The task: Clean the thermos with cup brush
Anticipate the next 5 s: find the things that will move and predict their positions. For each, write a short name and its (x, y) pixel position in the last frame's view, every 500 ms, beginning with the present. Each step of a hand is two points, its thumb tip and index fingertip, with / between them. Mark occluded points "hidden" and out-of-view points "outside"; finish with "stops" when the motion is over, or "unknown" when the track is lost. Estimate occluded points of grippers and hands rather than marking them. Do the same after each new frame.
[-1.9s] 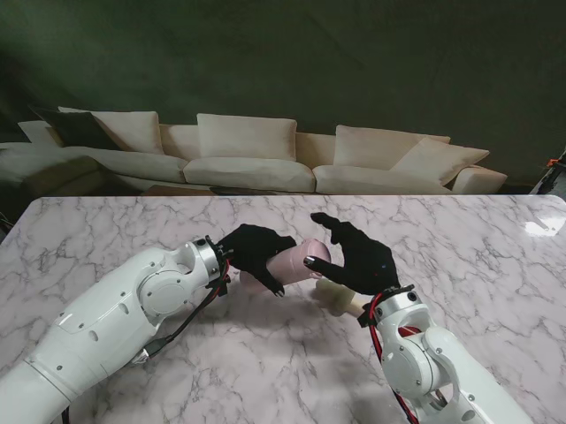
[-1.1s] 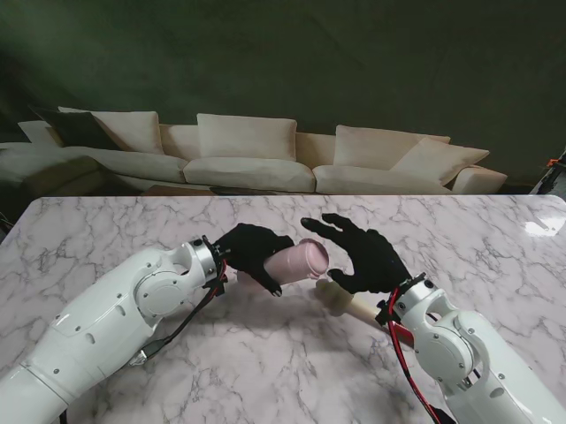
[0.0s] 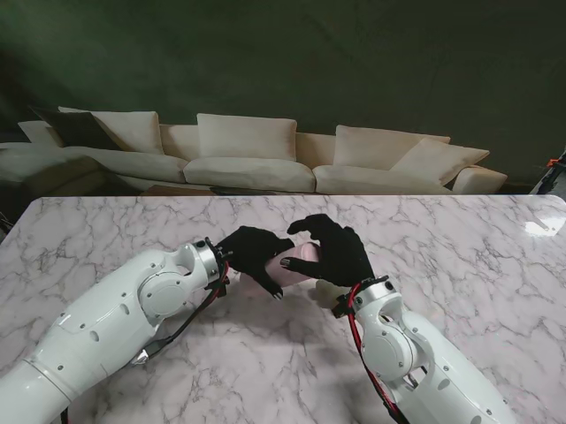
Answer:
pink thermos: (284, 268) (287, 257) (293, 250) (295, 249) (297, 253) (294, 256) (288, 260) (282, 261) (276, 262) (280, 260) (287, 257)
left black-gloved robot hand: (279, 297)/(295, 247) (283, 287)/(295, 237) (298, 274)/(298, 227) (302, 271)/(297, 229) (303, 274)/(299, 233) (300, 276)/(296, 236) (294, 280)/(290, 238) (289, 283)/(286, 241) (283, 284)/(279, 242) (289, 280)/(282, 239) (294, 279)/(286, 236)
right black-gloved robot hand: (282, 261)/(288, 231) (306, 258)/(314, 211) (332, 257)/(343, 210) (344, 258)/(355, 214) stops

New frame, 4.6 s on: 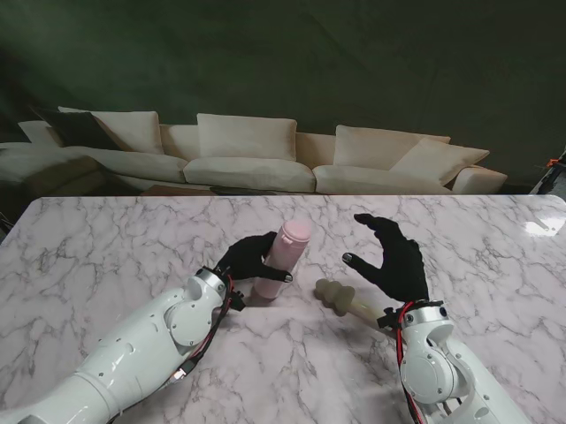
left black-gloved robot hand: (291, 278)/(284, 238) (294, 279)/(287, 235) (292, 279)/(283, 236) (289, 279)/(279, 238) (286, 278)/(275, 239) (284, 281)/(273, 239) (282, 282)/(270, 239) (279, 277)/(268, 234) (265, 270)/(261, 227) (213, 250)/(214, 226) (193, 218)/(193, 188)
right black-gloved robot hand: (344, 257)/(355, 216) (344, 257)/(356, 216) (344, 257)/(355, 217) (343, 257)/(354, 217) (343, 257)/(354, 218) (343, 257)/(353, 218) (342, 257)/(354, 218) (342, 257)/(354, 218) (344, 257)/(355, 218) (347, 254)/(357, 216) (344, 236)/(347, 200)

